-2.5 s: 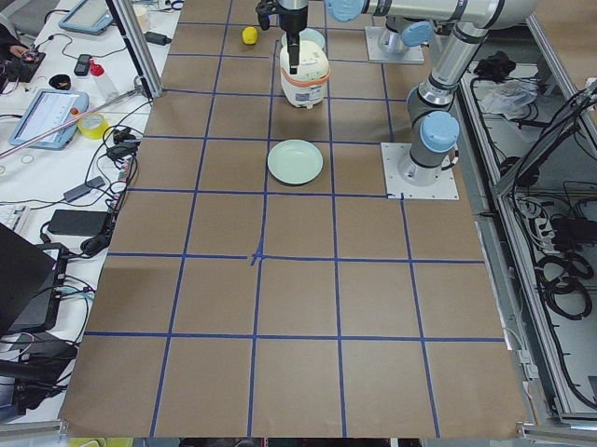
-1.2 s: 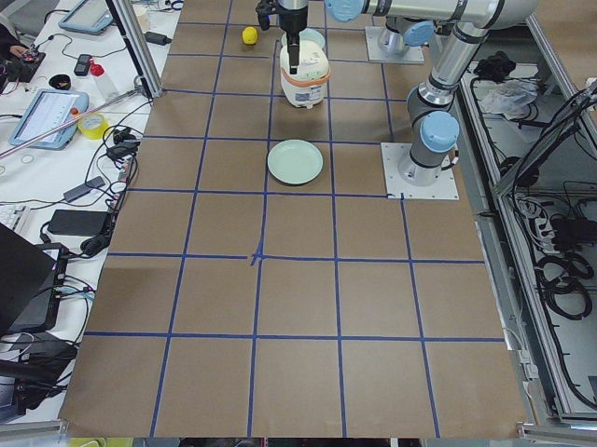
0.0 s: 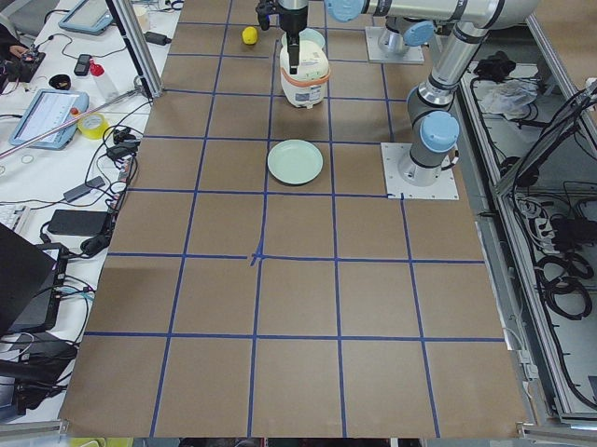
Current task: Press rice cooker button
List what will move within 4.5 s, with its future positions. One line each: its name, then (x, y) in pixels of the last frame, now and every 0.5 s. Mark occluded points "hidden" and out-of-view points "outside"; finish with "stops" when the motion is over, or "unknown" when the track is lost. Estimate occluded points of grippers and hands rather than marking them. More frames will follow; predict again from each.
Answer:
white rice cooker lid: (305, 60) (305, 60) (305, 60) (305, 60) (305, 57) (307, 51) (312, 49) stops

